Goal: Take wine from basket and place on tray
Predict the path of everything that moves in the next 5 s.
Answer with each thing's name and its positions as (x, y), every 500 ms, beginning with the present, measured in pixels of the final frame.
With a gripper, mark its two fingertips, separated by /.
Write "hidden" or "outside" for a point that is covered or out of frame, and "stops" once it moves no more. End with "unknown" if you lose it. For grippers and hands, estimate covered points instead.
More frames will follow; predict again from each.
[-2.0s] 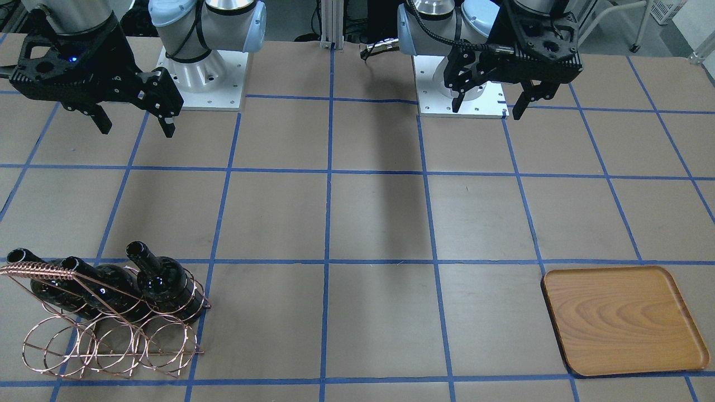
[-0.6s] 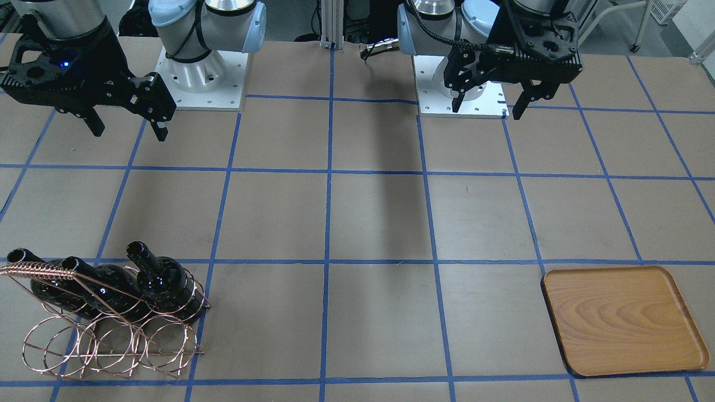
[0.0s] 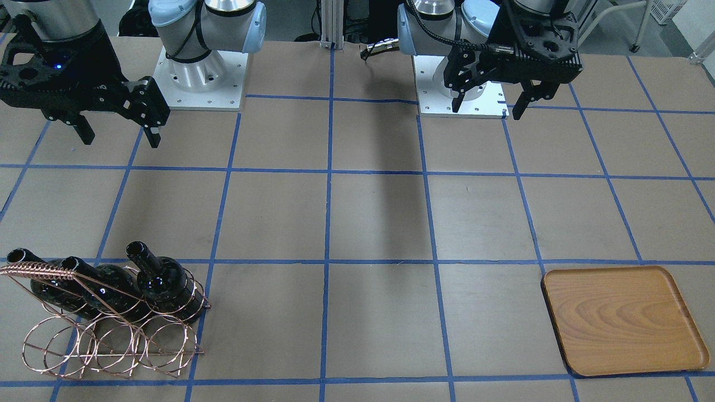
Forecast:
robot's right gripper: (156, 145)/(95, 142) (125, 165)/(61, 167) (97, 211)/(33, 214) (101, 243)/(45, 246) (105, 253)/(58, 256) (102, 265)/(56, 263) (106, 268)/(62, 266) (107, 270)/(71, 268) (105, 265)/(79, 264) (102, 265)/(81, 264) (90, 266)/(90, 266)

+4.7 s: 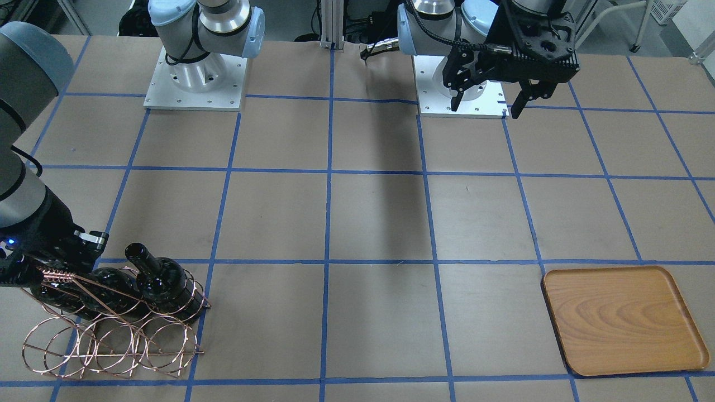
dark wine bottle: (113, 290) (113, 290) (113, 290) (113, 290) (113, 290) (113, 290) (113, 290) (113, 289) (110, 277) (107, 264) (106, 261)
robot's right gripper: (94, 266)/(86, 266) (91, 266)/(90, 265) (112, 262)/(69, 261) (111, 268)/(57, 267) (108, 274)/(63, 272) (104, 277)/(68, 275) (96, 275)/(76, 274) (97, 271)/(77, 270) (90, 250)/(69, 250) (84, 228)/(62, 228) (85, 230)/(63, 231)

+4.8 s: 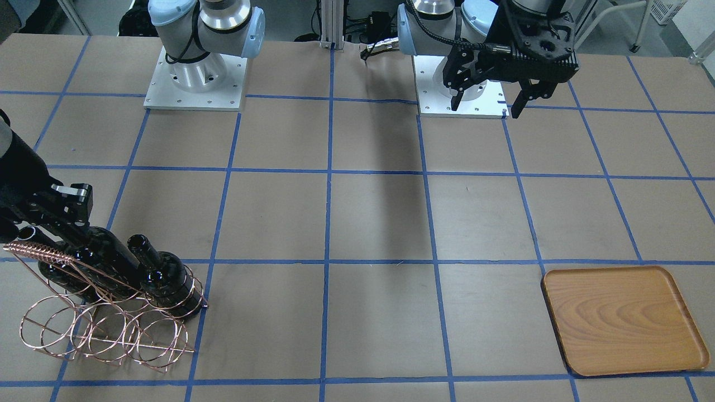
dark wine bottle: (105, 257) (106, 266) (107, 276) (108, 284) (108, 287) (109, 285) (109, 283) (109, 280) (109, 280) (107, 274) (105, 267)
robot's right gripper: (85, 228)/(63, 229) (86, 233)/(64, 234) (88, 250)/(66, 252) (94, 265)/(72, 268) (97, 268)/(75, 271) (101, 266)/(66, 271) (102, 262)/(67, 267) (104, 257)/(70, 261) (103, 254)/(72, 258) (99, 252)/(79, 255) (95, 251)/(74, 254)

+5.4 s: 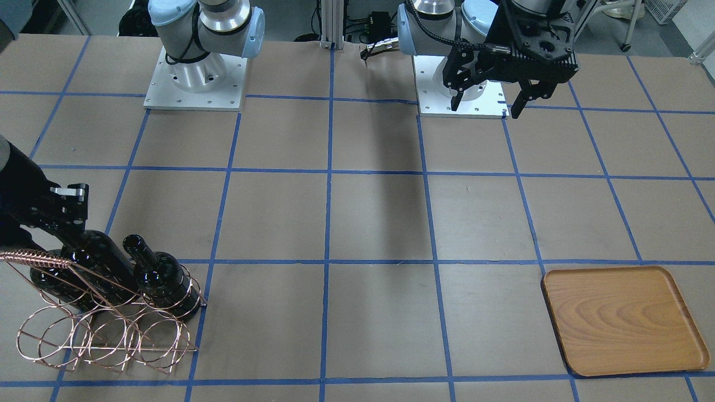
dark wine bottle: (103, 261) (135, 237) (168, 212) (215, 205) (279, 219) (332, 228) (343, 221) stops
robot's left gripper: (510, 116)/(456, 108) (510, 116)/(456, 108) (510, 115)/(456, 108) (510, 115)/(456, 108) (511, 115)/(456, 108) (510, 115)/(456, 108) (510, 115)/(456, 108) (510, 116)/(455, 108) (502, 120)/(449, 114) (467, 121)/(415, 117) (422, 134)/(372, 133)
robot's right gripper: (83, 230)/(61, 232) (73, 169)/(49, 171) (127, 148)/(104, 149) (215, 148)/(195, 149) (299, 175)/(281, 175) (340, 188)/(324, 187) (351, 182)/(335, 181) (352, 178)/(334, 177) (345, 170)/(293, 165) (219, 198)/(159, 195) (173, 174)/(110, 172)

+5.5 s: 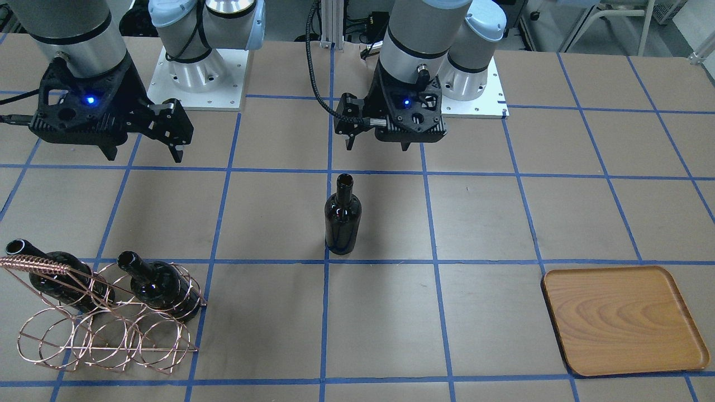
dark wine bottle: (343, 218) (343, 218) (343, 218) (343, 218) (343, 218) (343, 218) (342, 218) (342, 218) (355, 214) (390, 214) (473, 229)
robot's left gripper: (386, 161)/(336, 160) (361, 181)/(314, 181) (362, 182)/(315, 184) (363, 185)/(320, 188) (361, 187)/(323, 190) (357, 190)/(325, 192) (354, 190)/(327, 192) (351, 190)/(333, 191) (359, 185)/(342, 185) (397, 178)/(379, 179) (499, 184)/(481, 183)

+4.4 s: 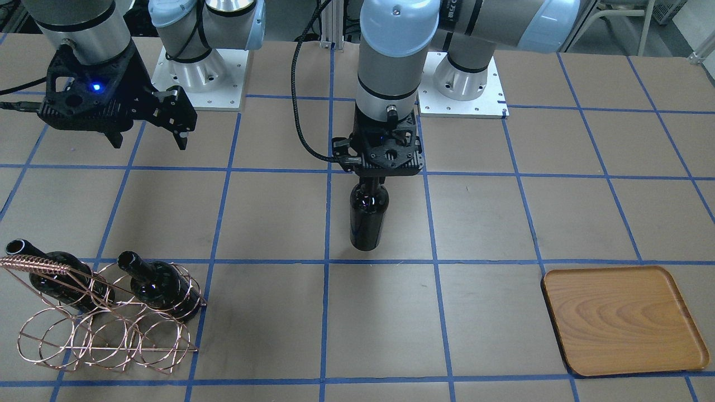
dark wine bottle: (369, 210) (451, 225) (532, 241) (571, 261) (587, 276) (602, 290) stops
robot's left gripper: (380, 179)/(363, 179) (470, 179)/(452, 179) (566, 203)/(548, 203) (625, 228)/(606, 228) (639, 252)/(622, 253) (634, 267)/(617, 267) (652, 262)/(615, 262) (675, 245)/(625, 245) (634, 215)/(578, 215) (533, 181)/(477, 180) (512, 162)/(457, 161)

